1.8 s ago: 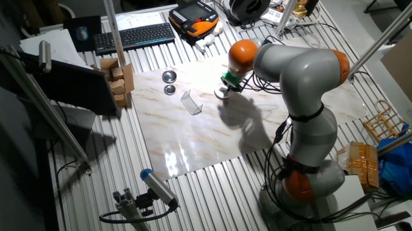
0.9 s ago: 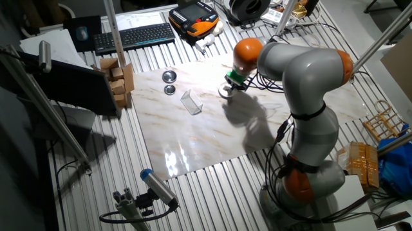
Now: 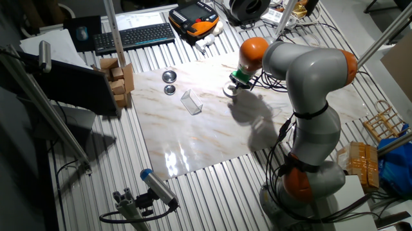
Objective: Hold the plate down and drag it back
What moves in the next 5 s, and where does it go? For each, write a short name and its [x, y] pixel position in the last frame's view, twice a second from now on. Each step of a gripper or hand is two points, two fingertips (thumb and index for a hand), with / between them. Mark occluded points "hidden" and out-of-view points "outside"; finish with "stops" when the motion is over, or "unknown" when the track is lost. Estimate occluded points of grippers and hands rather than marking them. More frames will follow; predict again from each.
small white plate: [231, 89] [235, 88] [237, 88] [239, 87] [241, 87] stops
gripper: [236, 88]/[236, 88] [240, 87]/[240, 87] [242, 86]/[242, 86] [244, 86]/[244, 86] [246, 85]/[246, 85] [247, 85]/[247, 85] [248, 85]/[248, 85] [248, 84]/[248, 84] [245, 84]/[245, 84] [240, 82]/[240, 82] [236, 86]/[236, 86]

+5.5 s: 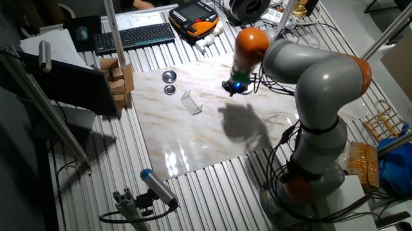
human hand: [142, 9]/[153, 8] [142, 10]/[152, 8] [142, 10]/[151, 8] [142, 10]/[151, 8] [142, 10]/[151, 8] [142, 10]/[150, 8] [141, 10]/[150, 8] [141, 10]/[150, 8] [138, 6]/[145, 6] [143, 14]/[149, 15] [151, 27]/[159, 29]
gripper: [229, 96]/[229, 96] [230, 98]/[230, 98] [231, 98]/[231, 98] [231, 98]/[231, 98] [231, 98]/[231, 98] [232, 98]/[232, 98] [233, 98]/[233, 98] [239, 93]/[239, 93] [244, 90]/[244, 90] stops

